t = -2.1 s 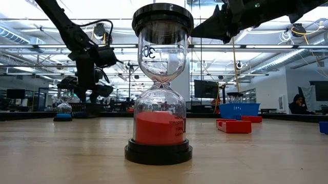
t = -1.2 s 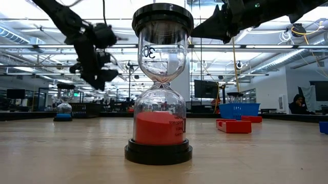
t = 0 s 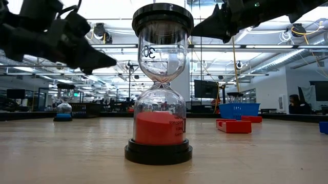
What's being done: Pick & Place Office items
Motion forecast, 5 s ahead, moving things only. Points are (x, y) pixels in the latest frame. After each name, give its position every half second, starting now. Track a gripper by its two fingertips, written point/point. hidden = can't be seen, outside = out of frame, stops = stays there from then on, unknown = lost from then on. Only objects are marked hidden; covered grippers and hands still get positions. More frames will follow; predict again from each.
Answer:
robot's left gripper: (116, 63)/(116, 62) (113, 65)/(112, 64) (113, 65)/(112, 64) (113, 64)/(112, 64) (113, 65)/(112, 64) (113, 67)/(112, 66) (110, 67)/(110, 66) (94, 73)/(93, 73) (39, 81)/(32, 79) outside outside
robot's right gripper: (190, 33)/(190, 33) (189, 28)/(189, 28) (188, 20)/(189, 20) (179, 32)/(179, 32) (155, 14)/(155, 15) (153, 8)/(153, 9) (162, 37)/(162, 37) (171, 53)/(171, 53) (170, 46)/(170, 47) stops

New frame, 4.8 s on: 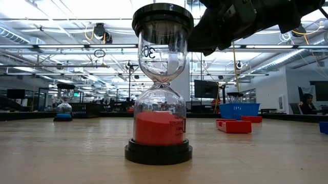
white and green USB charger: hidden hidden hidden hidden (6, 104) (13, 108) (25, 115) (35, 121) stops
robot's left gripper: outside outside outside outside outside (52, 105)/(25, 120) (45, 114)/(12, 134) (35, 87)/(15, 88) (55, 71)/(54, 62) (60, 94)/(61, 92) (40, 97)/(20, 105)

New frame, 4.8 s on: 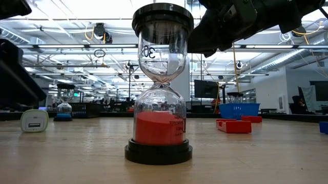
white and green USB charger: (35, 121) (35, 121) (35, 121) (36, 121) (38, 121) (41, 121) (44, 107) (76, 69) (116, 57) (147, 55) (157, 55)
robot's left gripper: (45, 98)/(34, 103) (28, 110)/(2, 120) (12, 108)/(5, 109) outside (10, 112)/(8, 110) (45, 117)/(57, 119) (30, 126)/(33, 130) (77, 69)/(78, 73) (116, 62)/(121, 68) (146, 56)/(150, 63) (151, 53)/(156, 59)
robot's right gripper: (171, 48)/(171, 48) (171, 47)/(171, 47) (171, 47)/(171, 47) (171, 47)/(171, 47) (171, 47)/(171, 47) (171, 47)/(171, 47) (171, 47)/(171, 47) (163, 48)/(164, 51) (144, 39)/(152, 61) (140, 43)/(147, 67) (140, 44)/(143, 57)

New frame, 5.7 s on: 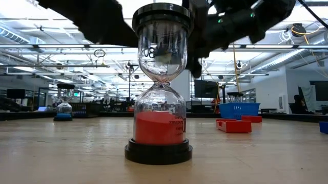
white and green USB charger: (164, 55) (204, 58) (230, 67) (297, 42) hidden hidden hidden hidden hidden hidden hidden
robot's left gripper: (136, 39)/(144, 47) (142, 67)/(144, 68) (149, 60)/(149, 60) (150, 68)/(149, 68) (149, 71)/(149, 70) (149, 72)/(149, 71) (148, 75)/(148, 75) (148, 75)/(148, 75) (151, 72)/(151, 72) (149, 71)/(149, 71) (137, 71)/(137, 71)
robot's right gripper: (150, 51)/(153, 61) (193, 58)/(196, 63) (219, 72)/(223, 75) (288, 48)/(290, 53) outside outside outside outside outside (263, 56)/(263, 56) (206, 66)/(206, 67)

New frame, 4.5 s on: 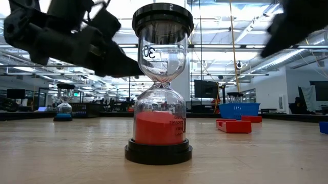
small red plastic box: (251, 119) (251, 119) (251, 119) (251, 119) (248, 118) (233, 111) (206, 78) (193, 52) (180, 29) (171, 13) (168, 8)
robot's left gripper: (149, 71)/(149, 71) (137, 71)/(137, 71) (136, 77)/(136, 77) (136, 79)/(136, 78) (136, 79)/(136, 78) (140, 81)/(140, 81) (135, 34)/(135, 33) (147, 30)/(141, 14) (169, 13)/outside (171, 15)/outside (175, 9)/outside
robot's right gripper: (263, 56)/(263, 56) (206, 66)/(206, 67) (210, 82)/(214, 84) (246, 106)/(261, 105) (245, 118)/(257, 119) (231, 113)/(239, 114) (202, 81)/(208, 85) (191, 46)/(193, 53) (181, 21)/(181, 31) (177, 8)/(177, 19) (174, 4)/(174, 16)

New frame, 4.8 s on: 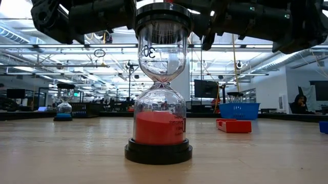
small red plastic box: (168, 8) hidden hidden hidden (92, 37) (74, 61) (76, 82) hidden hidden hidden hidden
robot's left gripper: (175, 12)/outside (175, 7)/outside (173, 16)/(173, 5) (146, 16)/(147, 9) (90, 32)/(92, 28) (83, 60)/(88, 59) (79, 87)/(86, 87) (76, 98)/(84, 98) (76, 94)/(87, 94) (111, 65)/(112, 64) (123, 48)/(123, 48)
robot's right gripper: (175, 3)/(174, 15) (174, 4)/(174, 16) (171, 24)/(174, 38) (169, 40)/(174, 51) (171, 52)/(172, 54) stops

